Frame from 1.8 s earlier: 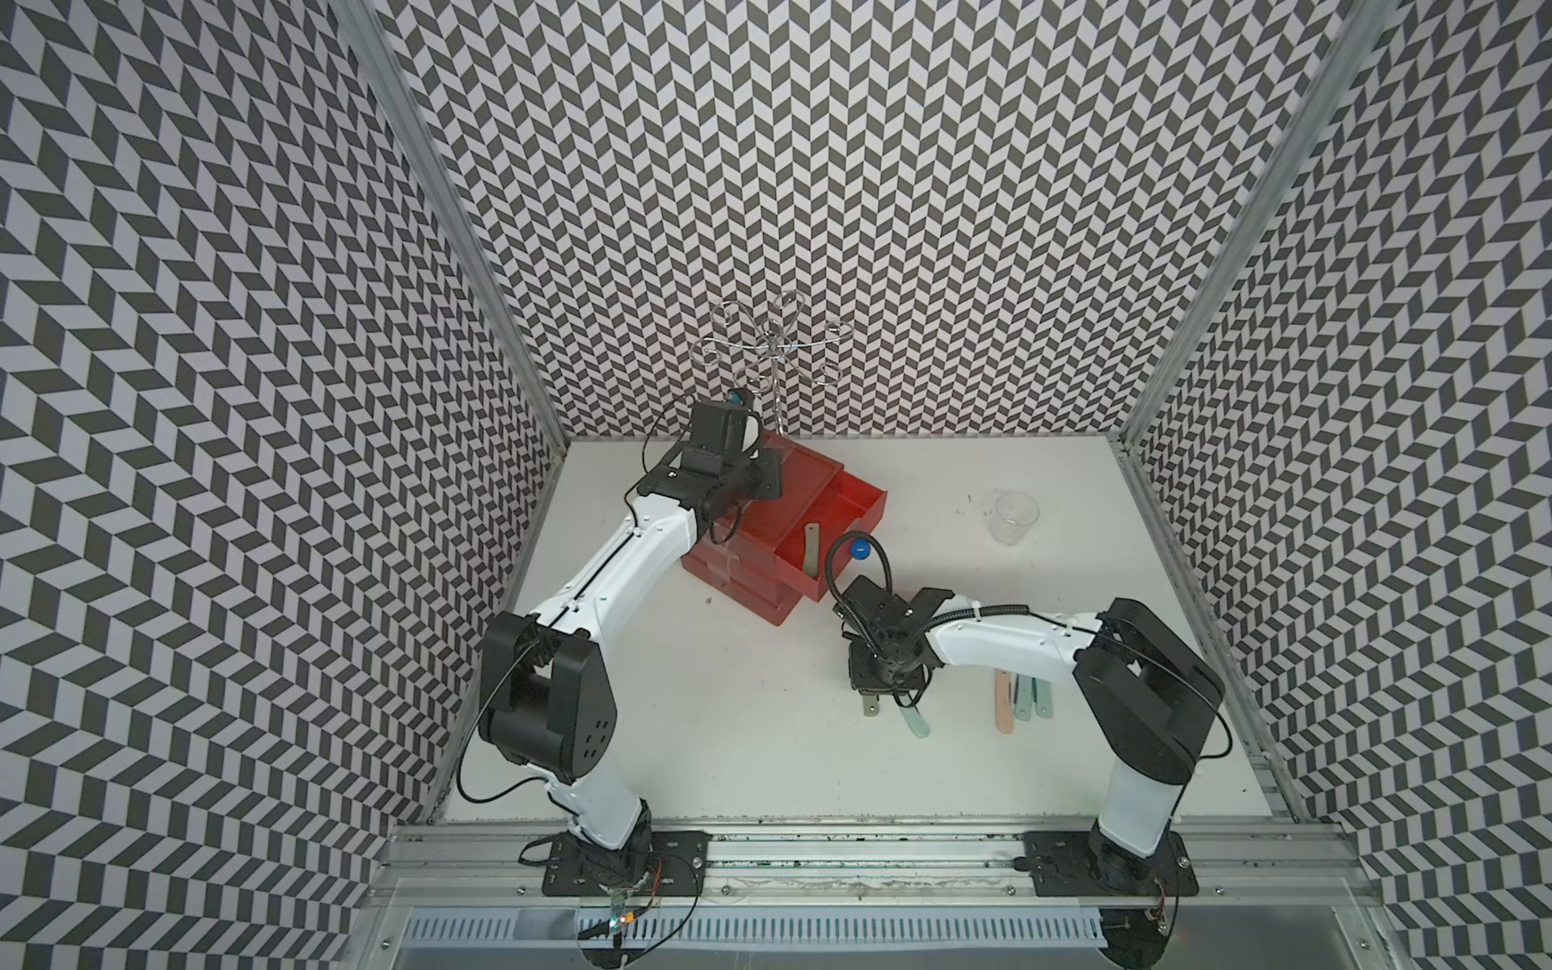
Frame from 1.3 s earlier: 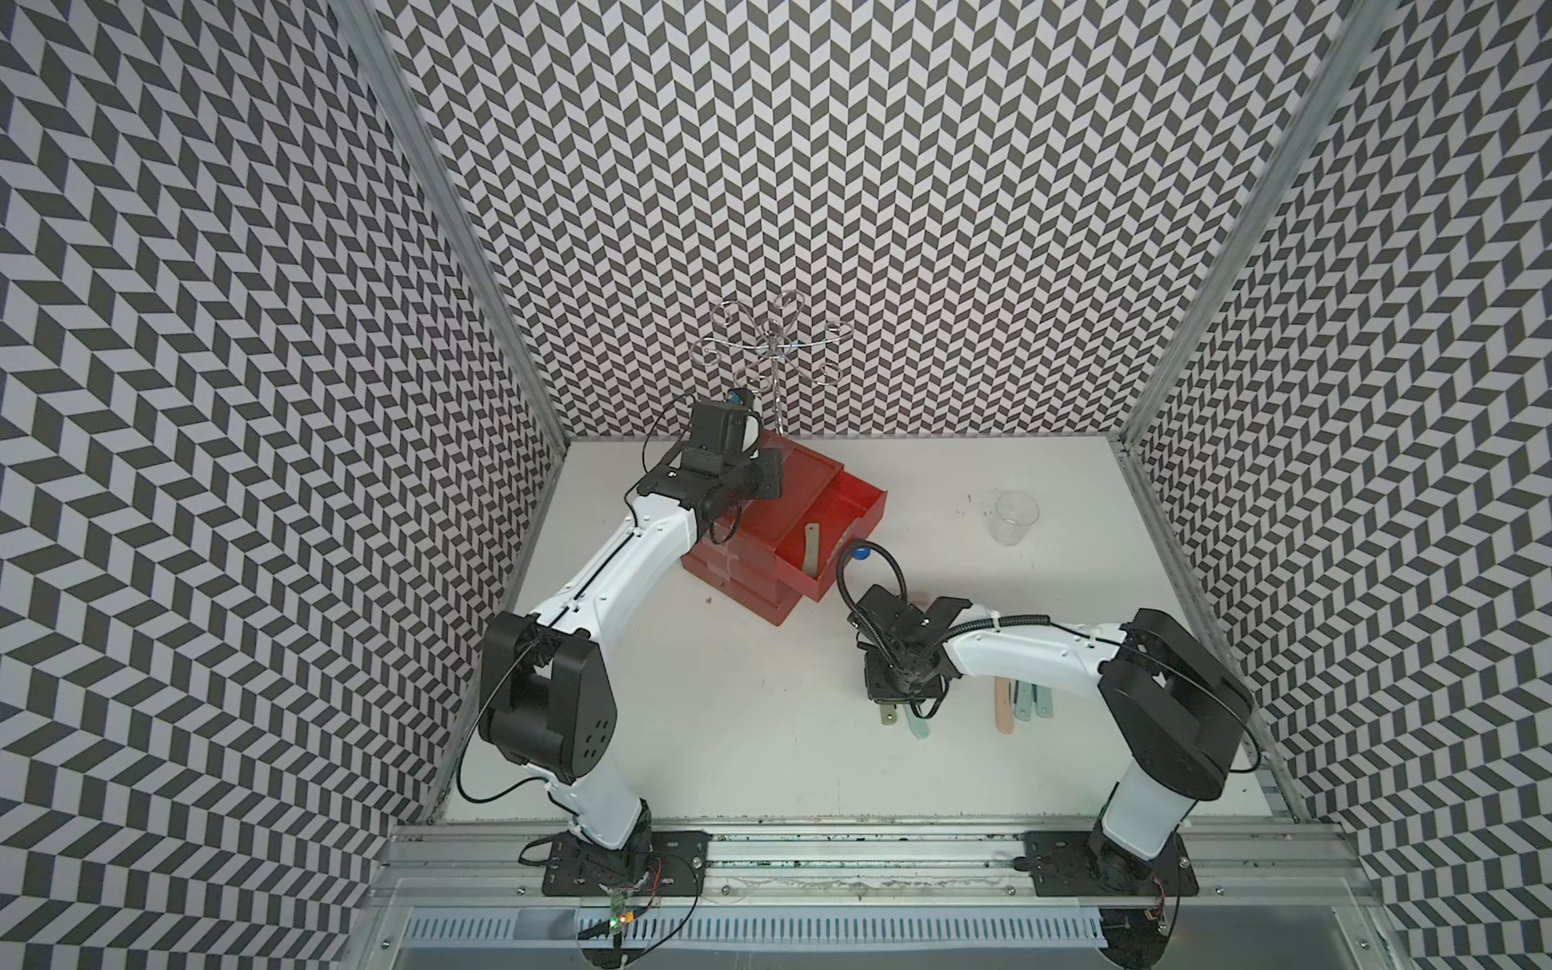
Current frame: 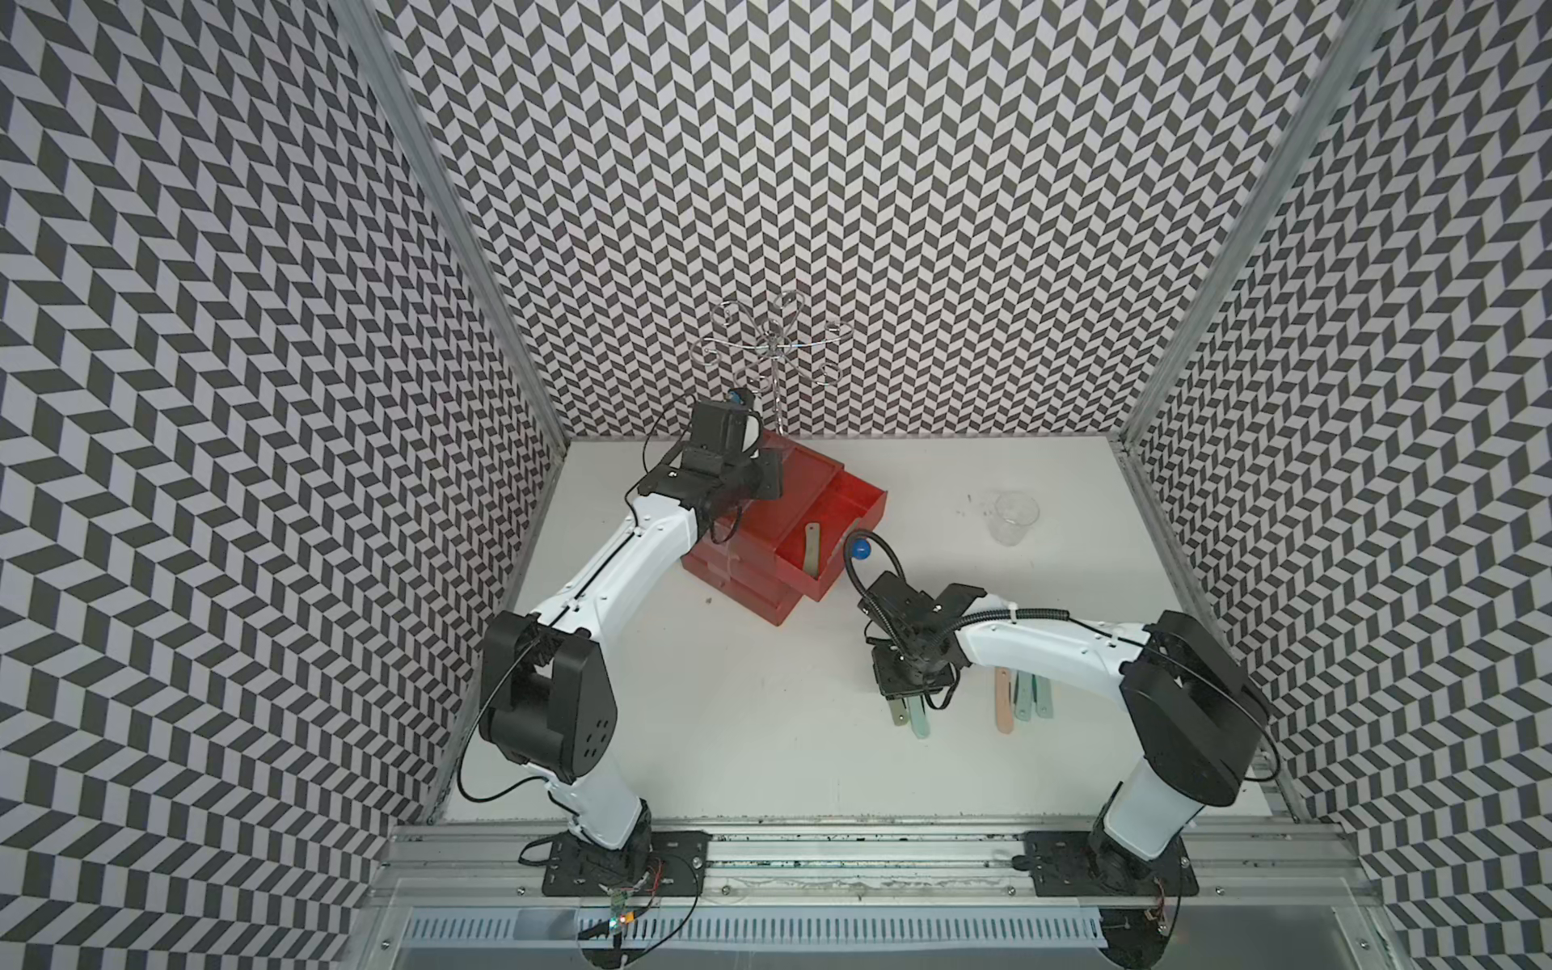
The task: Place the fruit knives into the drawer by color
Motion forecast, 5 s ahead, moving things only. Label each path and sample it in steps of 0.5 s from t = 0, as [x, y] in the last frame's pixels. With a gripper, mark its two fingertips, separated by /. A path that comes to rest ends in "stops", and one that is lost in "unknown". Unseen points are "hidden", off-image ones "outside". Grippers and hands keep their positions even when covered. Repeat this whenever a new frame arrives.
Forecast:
olive green fruit knife: [895, 694] [895, 694] [895, 694] [895, 694] [905, 694] [903, 664] [878, 577] [851, 521] [834, 500] [829, 510] [827, 532]
right gripper: [883, 694]/[907, 694] [880, 696]/[907, 696] [880, 696]/[907, 696] [880, 696]/[907, 696] [892, 696]/[913, 696] [891, 669]/[910, 669] [871, 587]/[888, 584] [844, 524]/[858, 526] [827, 500]/[844, 502] [822, 510]/[839, 512] [818, 514]/[837, 519]

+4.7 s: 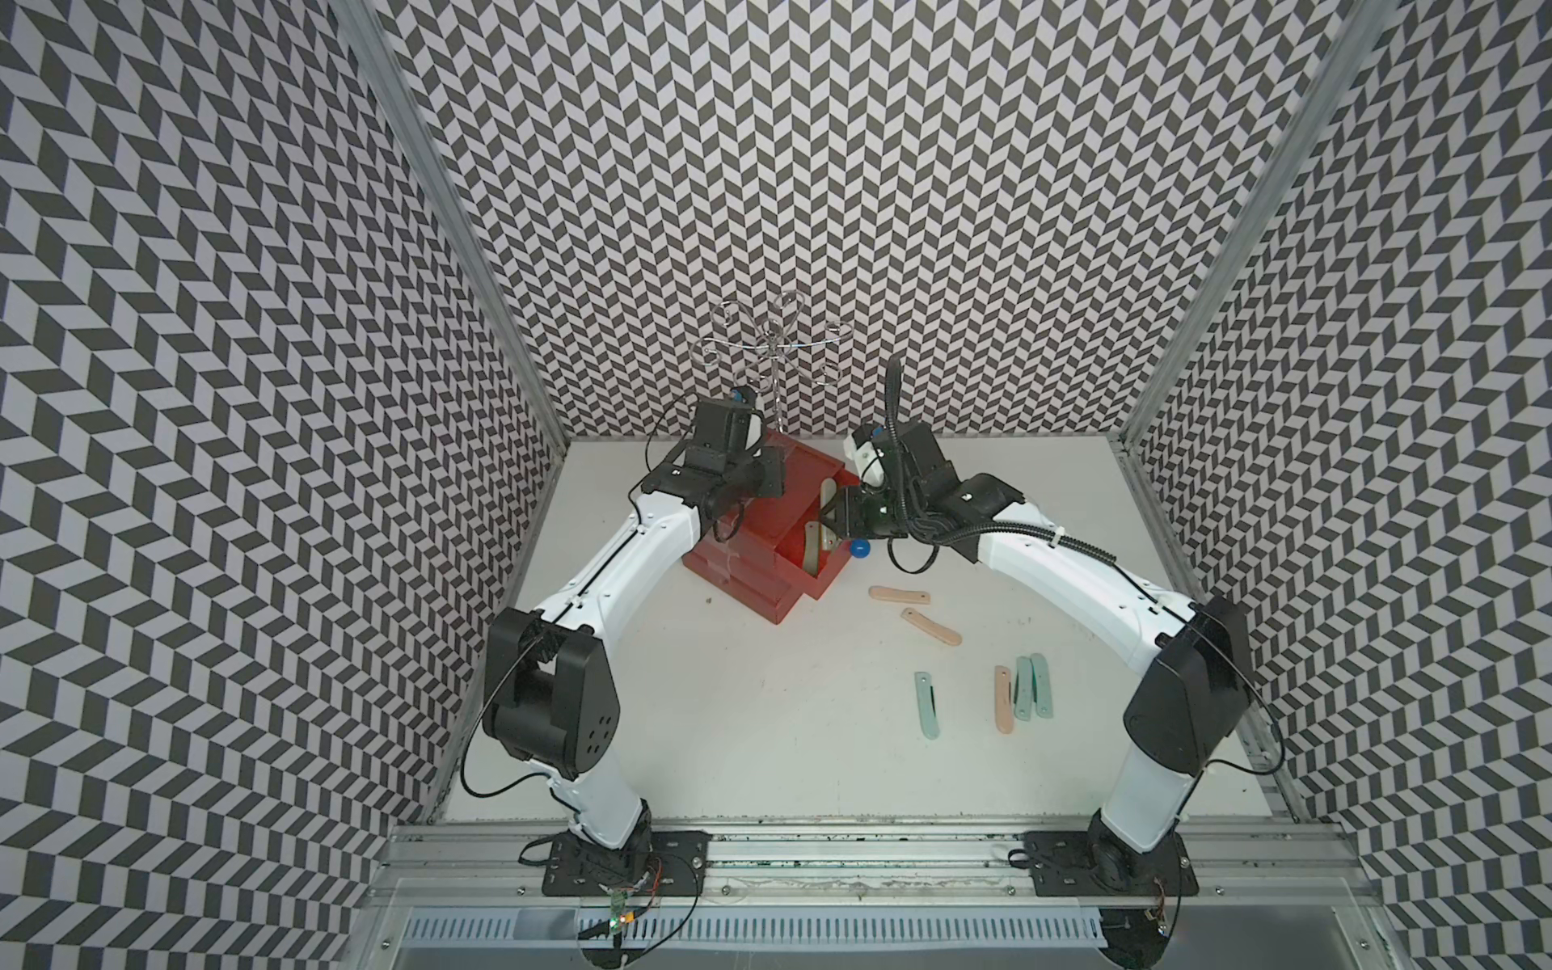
red drawer with blue knob: [829, 531] [829, 531] [829, 531] [829, 531] [827, 529] [813, 523] [794, 514] [785, 509] stops
right gripper: [820, 514]/[837, 517] [817, 514]/[837, 521] [894, 508]/[907, 517] [886, 534]/[896, 542] [865, 529]/[873, 534] [849, 520]/[857, 525] [831, 513]/[838, 520] [822, 511]/[829, 518] [823, 519]/[830, 527] [824, 542]/[832, 552] [814, 548]/[821, 561]

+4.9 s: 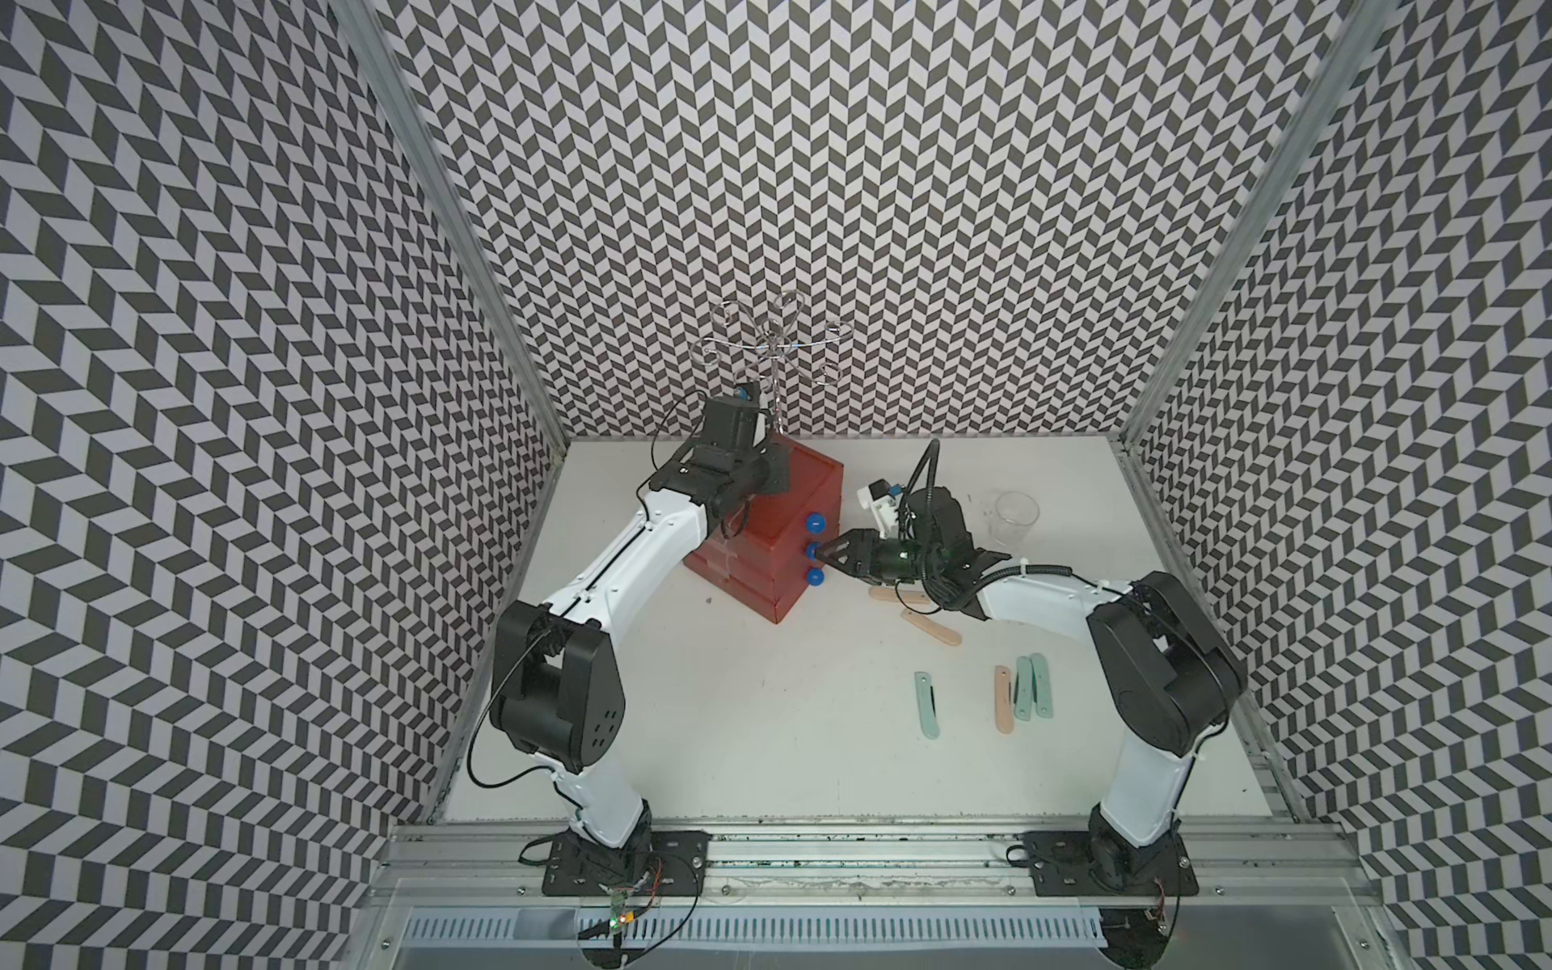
red drawer with blue knob: [781, 538] [781, 538] [781, 538] [781, 538] [781, 538] [804, 548] [828, 559] stops
right gripper: [815, 548]/[822, 560] [810, 549]/[817, 563] [810, 553]/[817, 565] [808, 546]/[815, 560] [808, 546]/[812, 558] [832, 558]/[834, 569] [859, 573]/[861, 583] [874, 576]/[879, 588] [901, 594]/[910, 605] [918, 665]/[938, 669] [921, 696]/[943, 698]

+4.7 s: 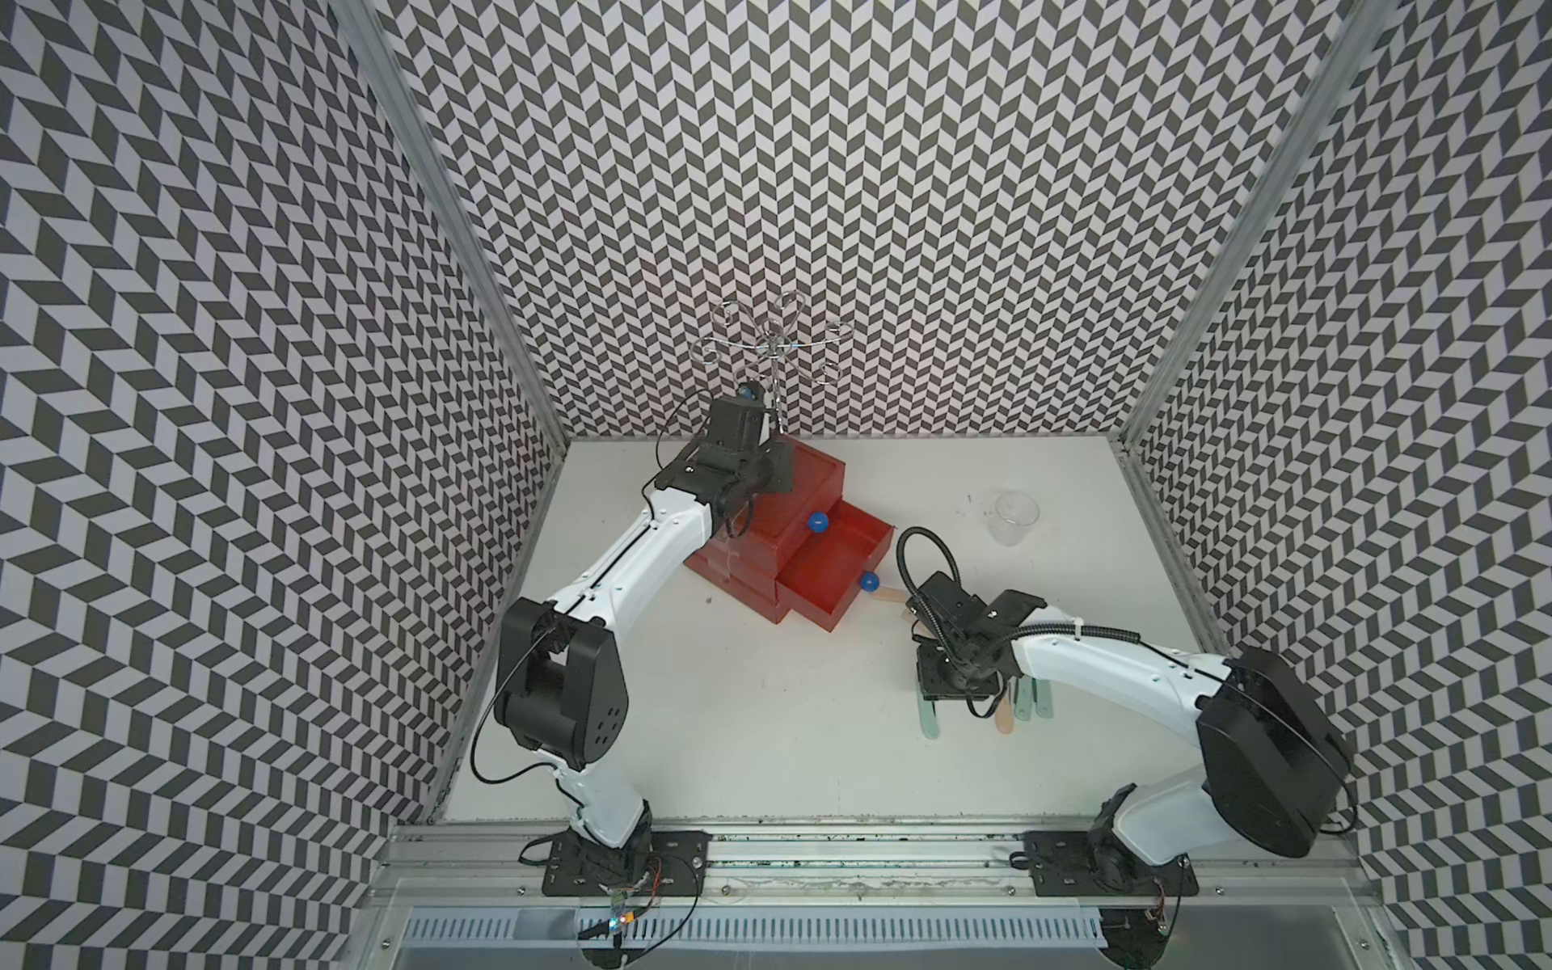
mint green fruit knife: [926, 706] [927, 706] [928, 706] [930, 706] [933, 706] [938, 701] [944, 692] [946, 686] hidden hidden [851, 541]
right gripper: [922, 691]/[943, 694] [920, 700]/[942, 701] [918, 708]/[941, 709] [918, 713]/[941, 713] [921, 713]/[941, 713] [928, 708]/[946, 708] [934, 699]/[951, 699] [926, 664]/[943, 664] [902, 604]/[919, 604] [868, 572]/[885, 573] [844, 546]/[861, 548]

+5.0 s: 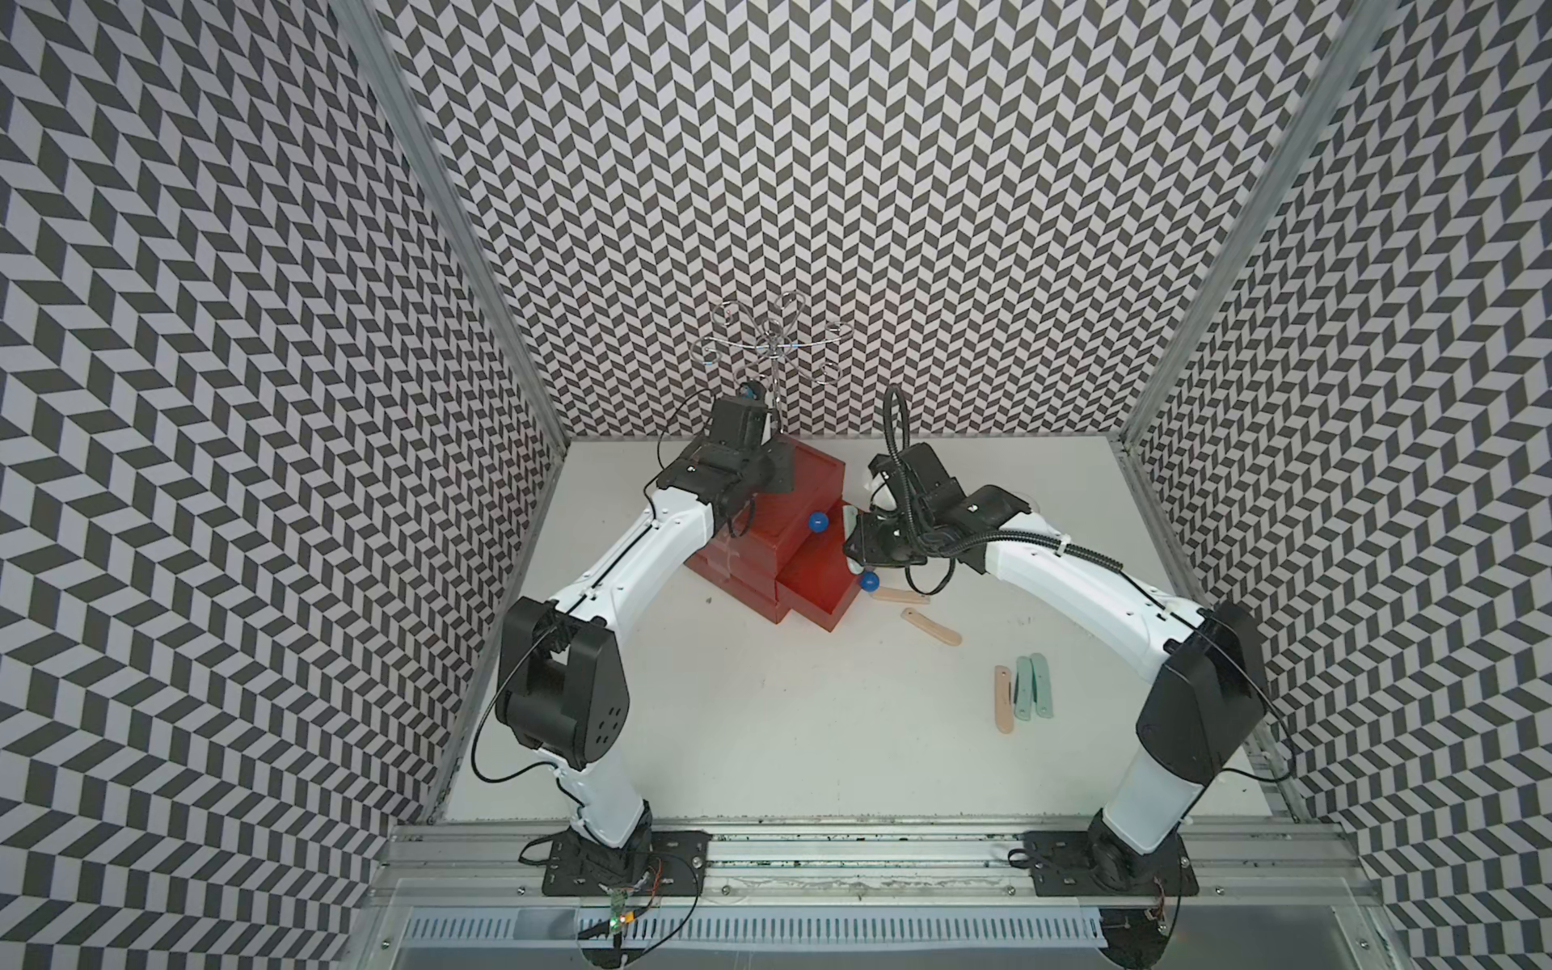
mint green fruit knife: [851, 541] [847, 544] [842, 547] [841, 550] [834, 564] [827, 575] stops
right gripper: [844, 546]/[861, 548] [839, 550]/[856, 551] [835, 554]/[852, 555] [834, 557]/[851, 557] [834, 554]/[854, 556] [852, 523]/[871, 531] [938, 576]/[960, 586] [1031, 662]/[1060, 672] [1029, 674]/[1056, 680] [1030, 683]/[1056, 687] [1029, 689]/[1056, 691]

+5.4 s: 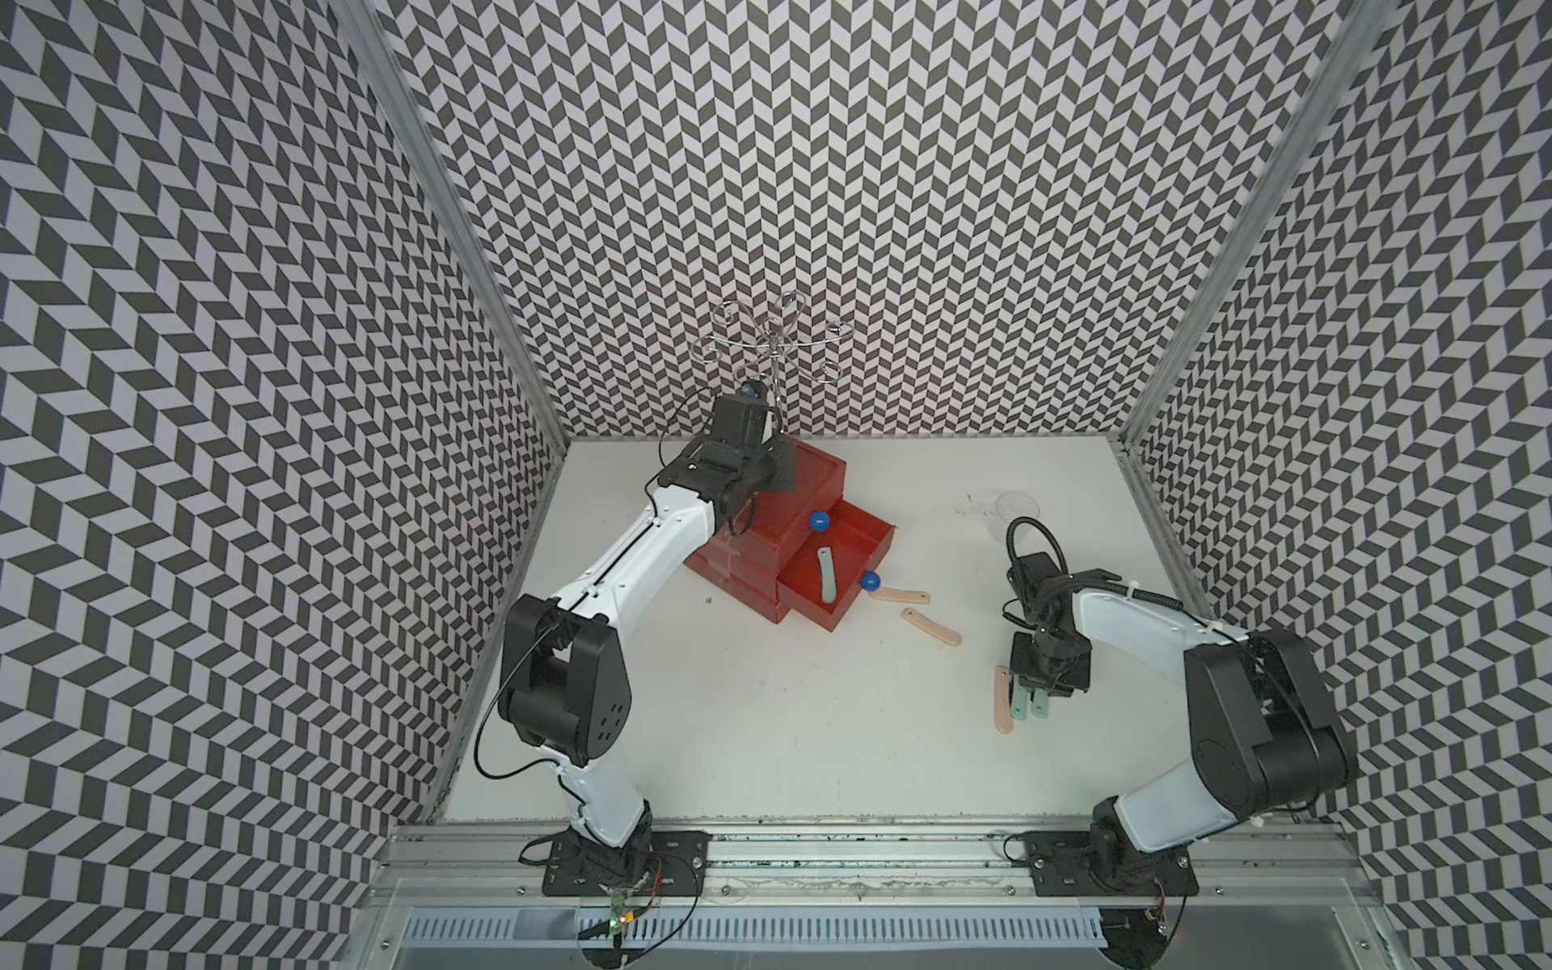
mint green fruit knife: [1038, 686] [1031, 681] [1023, 677] [1016, 672] [1004, 629] [948, 568] [892, 540] [856, 539] [846, 546] stops
right gripper: [1028, 689]/[1048, 691] [1021, 681]/[1040, 685] [1014, 674]/[1033, 678] [1006, 667]/[1026, 672] [996, 627]/[1014, 632] [939, 566]/[956, 571] [883, 538]/[900, 542] [848, 536]/[863, 541] [839, 543]/[854, 548] stops

